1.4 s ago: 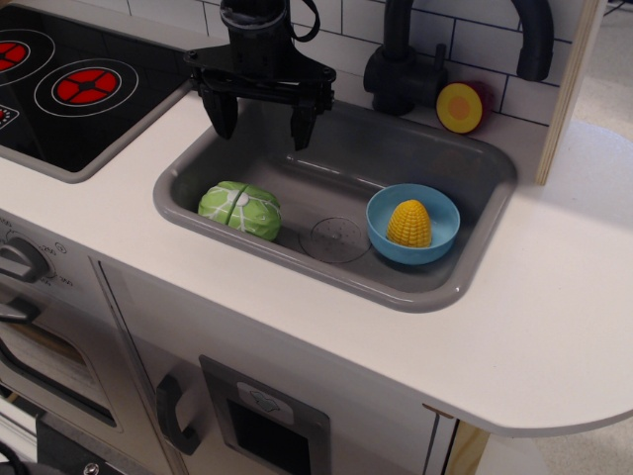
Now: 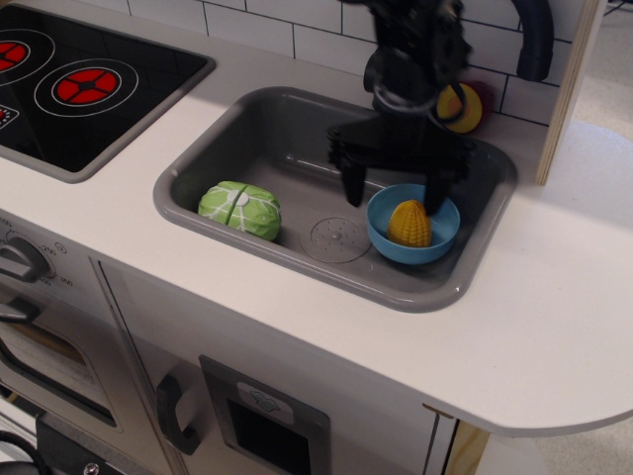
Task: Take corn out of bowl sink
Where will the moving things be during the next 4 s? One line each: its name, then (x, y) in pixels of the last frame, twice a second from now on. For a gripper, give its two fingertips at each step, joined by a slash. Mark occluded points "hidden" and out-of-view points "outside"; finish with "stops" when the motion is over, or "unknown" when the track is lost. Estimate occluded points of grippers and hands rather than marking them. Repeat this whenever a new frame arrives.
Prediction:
yellow toy corn: (409, 226) (409, 226) (411, 226) (412, 218) (391, 228) (377, 251) (364, 274) stops
black robot gripper: (354, 206)/(430, 216) (379, 221)/(440, 230) (388, 226)/(438, 233) (389, 216)/(439, 222) (363, 226)/(419, 233) (350, 253)/(403, 262) (336, 281)/(387, 291) (326, 278)/(400, 294) (305, 203)/(387, 211)

